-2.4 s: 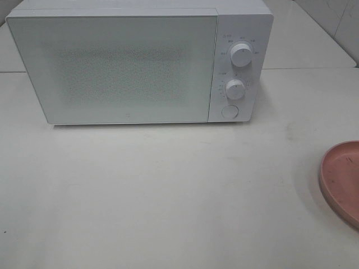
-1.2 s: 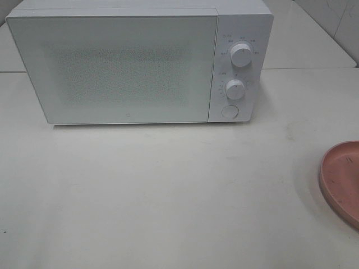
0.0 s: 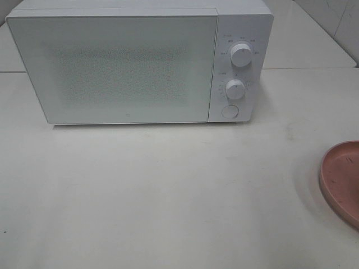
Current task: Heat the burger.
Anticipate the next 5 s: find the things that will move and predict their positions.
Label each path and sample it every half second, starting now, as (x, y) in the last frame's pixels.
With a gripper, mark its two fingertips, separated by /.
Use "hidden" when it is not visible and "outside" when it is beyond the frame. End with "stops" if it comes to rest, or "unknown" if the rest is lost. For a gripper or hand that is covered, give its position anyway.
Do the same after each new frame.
black robot gripper: outside (340, 67)/(345, 57) (307, 72)/(311, 63) (256, 110)/(258, 87) (240, 132)/(248, 100) (229, 164)/(243, 133) (236, 138)/(248, 124) (245, 136)/(254, 126) (253, 138)/(259, 131) (261, 141)/(265, 137) (242, 131)/(245, 127)

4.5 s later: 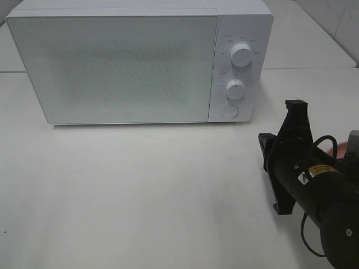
white microwave door: (120, 68) (120, 68) (120, 68) (120, 68) (120, 68) (120, 68) (120, 69) (106, 91) (84, 116) (72, 124) (65, 129)
black robot gripper: (261, 141)/(265, 137) (242, 131)/(245, 127) (234, 123)/(237, 120) (228, 117)/(231, 114) (227, 114)/(230, 111) (228, 113)/(231, 111) (227, 112)/(230, 109) (227, 111)/(230, 109) (227, 113)/(231, 110) (229, 117)/(232, 114) (230, 130)/(234, 126)

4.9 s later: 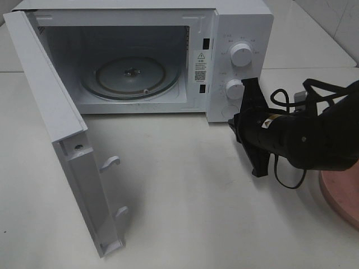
black robot gripper: (229, 123)/(233, 119) (235, 156)/(238, 151) (251, 176)/(256, 171) (256, 186)/(265, 180) (288, 191)/(315, 175) (326, 177)/(355, 158) (316, 193)/(356, 176) (312, 201)/(356, 188) (313, 207)/(354, 194) (322, 206)/(344, 197) (330, 203)/(341, 197)

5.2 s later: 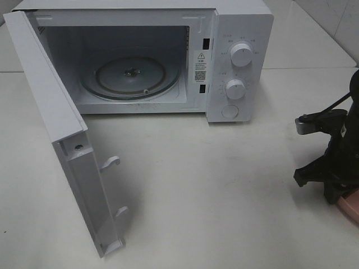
pink plate: (357, 183) (358, 180) (358, 177) hidden (358, 160) (357, 149) (339, 156) (310, 154) (281, 153) (255, 153) (240, 147)
burger: hidden hidden hidden hidden hidden hidden hidden hidden (288, 125) (253, 123) (233, 115)
black robot gripper: (331, 203)/(342, 196) (346, 202)/(353, 194) (346, 196)/(354, 189) (351, 187)/(357, 181) (346, 179)/(352, 173) (337, 179)/(341, 173) (323, 188)/(326, 180) (305, 189)/(309, 180) (289, 190)/(292, 180) (275, 189)/(279, 179) (266, 179)/(270, 169)

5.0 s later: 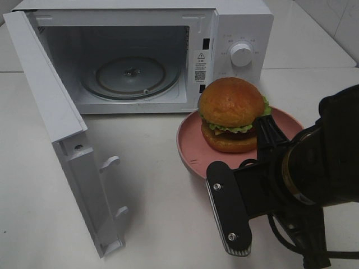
pink plate: (240, 147) (215, 137) (209, 145) (206, 141) (196, 131) (169, 123) (150, 115) (143, 107) (135, 96) (131, 83) (131, 77)
burger: (233, 115) (205, 105) (197, 115) (195, 112) (185, 101) (161, 94) (143, 88) (136, 83) (130, 73) (128, 60) (127, 54)
black robot gripper: (266, 179)/(270, 169) (247, 166)/(251, 157) (246, 170)/(250, 161) (245, 165)/(250, 156) (234, 155)/(238, 145) (202, 146)/(206, 137) (177, 137)/(181, 129) (164, 128)/(167, 120) (151, 114)/(155, 106) (144, 100)/(147, 93) (139, 94)/(141, 86)

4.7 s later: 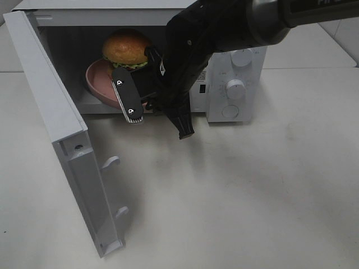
pink plate: (131, 80) (130, 76) (130, 72) (129, 73) (127, 77) stops
burger: (127, 57) (126, 53) (125, 49) (124, 51) (123, 56) stops
black robot gripper: (142, 96)/(145, 89) (137, 92)/(140, 85) (133, 88)/(135, 81) (134, 90)/(136, 76) (137, 95)/(139, 71) (151, 112)/(155, 68) (170, 124)/(176, 78) (194, 130)/(201, 90) (234, 136)/(234, 102) (295, 148)/(291, 106) (340, 151)/(348, 102)

